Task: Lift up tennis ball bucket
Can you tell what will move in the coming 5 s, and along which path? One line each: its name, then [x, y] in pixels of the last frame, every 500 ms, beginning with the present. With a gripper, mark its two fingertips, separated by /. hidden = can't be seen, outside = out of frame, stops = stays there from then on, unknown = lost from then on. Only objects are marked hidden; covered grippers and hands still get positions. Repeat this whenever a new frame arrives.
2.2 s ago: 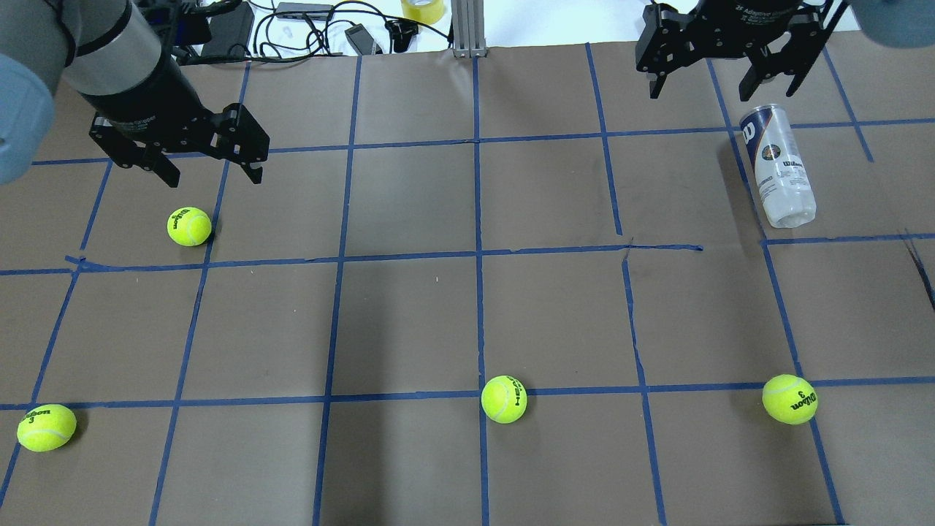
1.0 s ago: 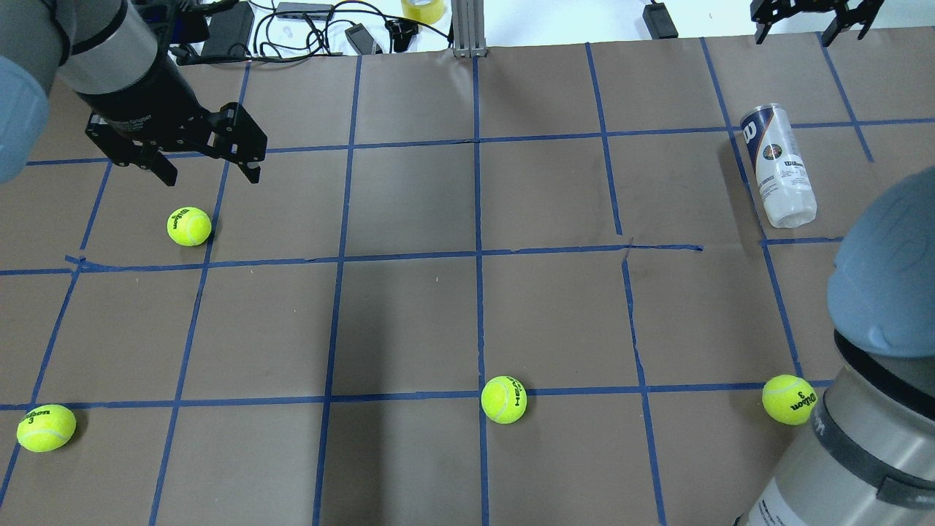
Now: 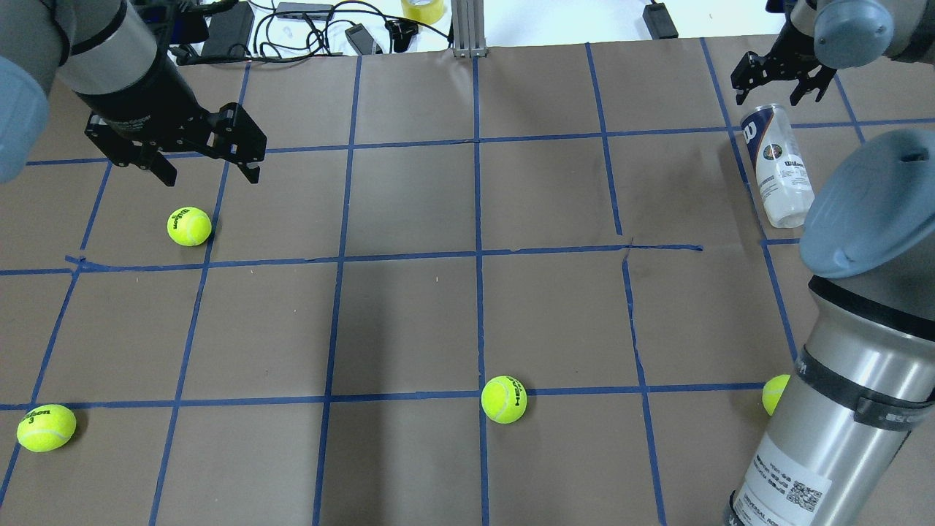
clear tennis ball can with blue and white label: [777, 165] [778, 166] [783, 162] [777, 141] [684, 122] [551, 147] [488, 177] [449, 208] [440, 215] stops
robot's left gripper: [178, 180]/[254, 177] [177, 180]/[253, 177] [177, 180]/[253, 177] [175, 180]/[251, 177] [170, 178]/[247, 174] [141, 166]/[219, 159] [121, 165]/[200, 156] [124, 172]/[202, 163] [123, 171]/[202, 162] [119, 174]/[198, 164] [191, 187]/[255, 175]
robot's right gripper: [743, 99]/[793, 99] [741, 119]/[790, 119] [741, 125]/[784, 124] [740, 99]/[782, 95] [616, 97]/[649, 73] [469, 151]/[483, 113] [399, 216]/[401, 176] [385, 235]/[386, 195] [390, 218]/[398, 170] [502, 126]/[524, 79] [606, 76]/[648, 32]

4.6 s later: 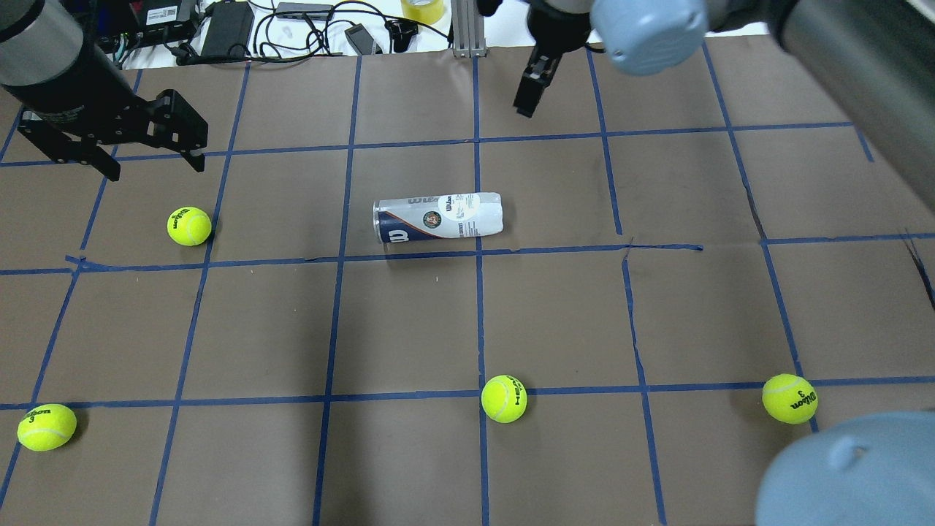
clear tennis ball can with blue and white label: [438, 218] [438, 218] [438, 218] [438, 218] [438, 218] [442, 216] [428, 193] [379, 151] [344, 120] [369, 132] [391, 145]
robot's left gripper: [121, 175]/[199, 166] [208, 188]/[268, 175] [296, 189]/[340, 170] [347, 203]/[381, 180] [377, 220]/[411, 199] [397, 223]/[429, 203] [400, 179]/[412, 170] [364, 116]/[367, 114] [343, 81]/[346, 80] [382, 99]/[385, 100] [398, 116]/[404, 116]
robot's right gripper: [521, 116]/[545, 68] [611, 73]/[656, 29] [631, 64]/[698, 37] [632, 97]/[709, 87] [641, 113]/[721, 108] [651, 114]/[732, 109] [648, 125]/[728, 121] stops

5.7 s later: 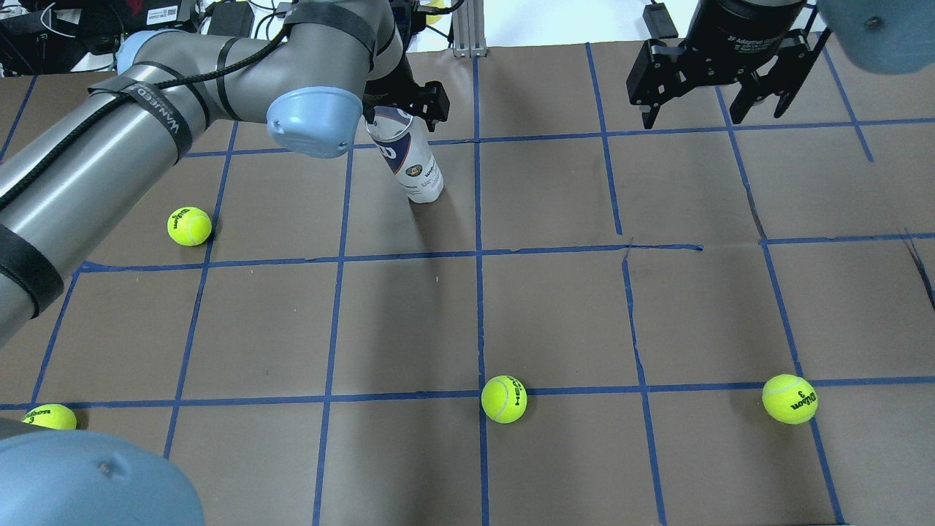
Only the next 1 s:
robot's left gripper: [375, 118]/[428, 124] [347, 87]/[409, 92] [257, 75]/[328, 76]

